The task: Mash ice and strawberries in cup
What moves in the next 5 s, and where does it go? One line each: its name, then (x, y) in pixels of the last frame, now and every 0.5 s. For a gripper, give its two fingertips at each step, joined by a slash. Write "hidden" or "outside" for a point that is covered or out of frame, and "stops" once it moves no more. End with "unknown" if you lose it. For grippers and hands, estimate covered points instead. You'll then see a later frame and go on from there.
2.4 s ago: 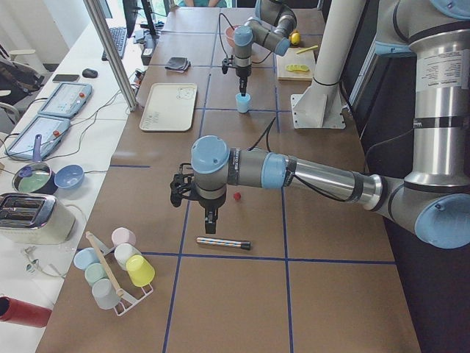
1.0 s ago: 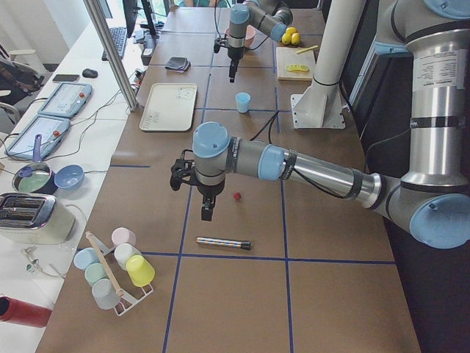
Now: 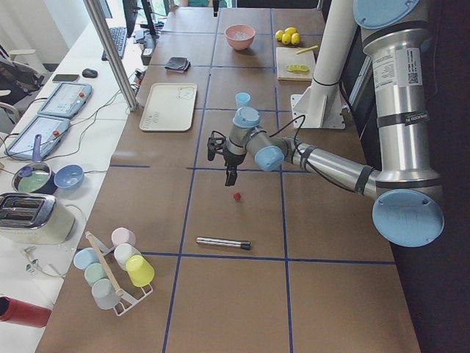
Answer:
red strawberry: (237, 196) (237, 196) (237, 196) (237, 196) (237, 196) (239, 190) (241, 183) (243, 175) (240, 150) (237, 118) (235, 93)
robot's left gripper: (227, 185)/(227, 166) (233, 195)/(232, 177) (236, 202)/(235, 185) (236, 203)/(235, 187) (236, 203)/(236, 189) (237, 202)/(236, 190) (237, 198)/(237, 192) (243, 178)/(242, 172) (236, 131)/(235, 126) (232, 103)/(231, 98) (235, 97)/(234, 92)
robot's right gripper: (216, 20)/(215, 11) (218, 5)/outside (221, 4)/outside (222, 4)/outside (222, 4)/outside (221, 4)/outside (221, 4)/outside (223, 3)/outside (231, 1)/outside outside (237, 1)/outside

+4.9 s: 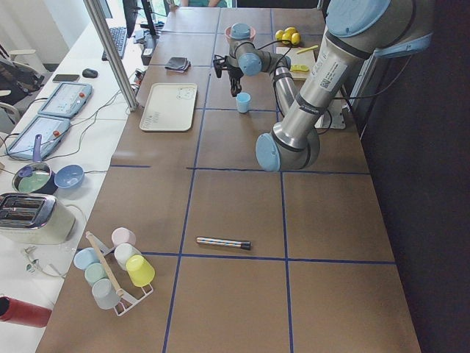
red strawberry: (234, 93) (239, 93) (244, 93) (243, 98) stops
robot's left gripper: (234, 96)/(233, 92) (241, 97)/(239, 93) (245, 95)/(243, 91) (246, 97)/(243, 89) (243, 98)/(240, 86) (234, 107)/(233, 94) (225, 127)/(226, 113) (211, 160)/(216, 145) (212, 200)/(217, 183) (215, 231)/(220, 211) (214, 243)/(219, 223)

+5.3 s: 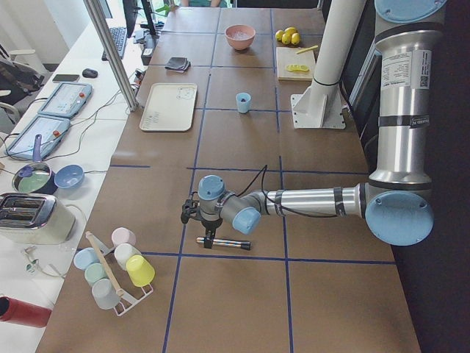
steel muddler with black tip: (223, 243) (223, 243) (223, 243) (223, 243) (223, 243) (223, 243) (223, 239) (221, 231) (208, 195) (196, 158) (194, 118)
robot's left gripper: (210, 246)/(215, 225) (209, 252)/(214, 231) (209, 251)/(213, 231) (208, 250)/(211, 229) (208, 251)/(212, 231) (209, 249)/(211, 234) (209, 245)/(210, 238) (208, 231)/(209, 225) (193, 192)/(196, 186) (181, 151)/(184, 145) (181, 109)/(184, 103)

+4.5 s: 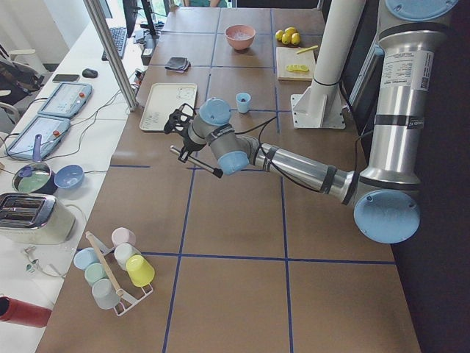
steel muddler with black tip: (196, 161) (194, 121) (207, 103) (222, 89) (235, 76) (236, 74) (237, 72) (237, 75) (237, 80) (237, 83) (238, 85)
robot's left gripper: (181, 154)/(184, 148) (181, 112)/(184, 106) (194, 85)/(198, 79) (208, 74)/(213, 70) (229, 66)/(233, 63) (234, 61)/(238, 58) (233, 62)/(237, 58) (232, 71)/(235, 68) (232, 71)/(236, 68) (232, 74)/(235, 71) (233, 77)/(236, 74)

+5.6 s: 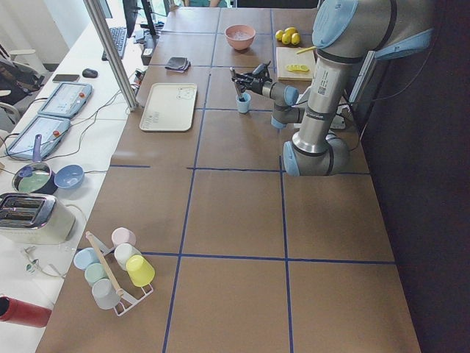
steel muddler with black tip: (238, 87) (237, 77) (236, 66) (227, 74) (211, 101) (210, 132) (212, 163) (215, 191) (218, 209) (220, 228) (221, 233)
robot's left gripper: (233, 78)/(236, 75) (232, 74)/(235, 71) (233, 59)/(237, 56) (223, 60)/(228, 56) (201, 91)/(205, 86) (190, 131)/(192, 125) (194, 165)/(195, 158) (200, 194)/(201, 187) (204, 220)/(205, 214) (207, 234)/(208, 227) (206, 238)/(207, 232)

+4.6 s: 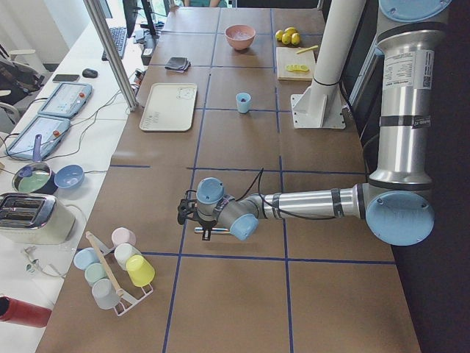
steel muddler with black tip: (221, 232) (221, 234) (221, 236) (224, 238) (227, 240) stops
robot's left gripper: (207, 235)/(208, 229) (206, 239)/(207, 232) (208, 239)/(209, 233) (213, 240)/(214, 233) (216, 247)/(218, 235) (214, 248)/(218, 227) (214, 247)/(219, 226) (199, 251)/(208, 229) (198, 257)/(206, 231) (200, 261)/(207, 234) (200, 261)/(206, 234)

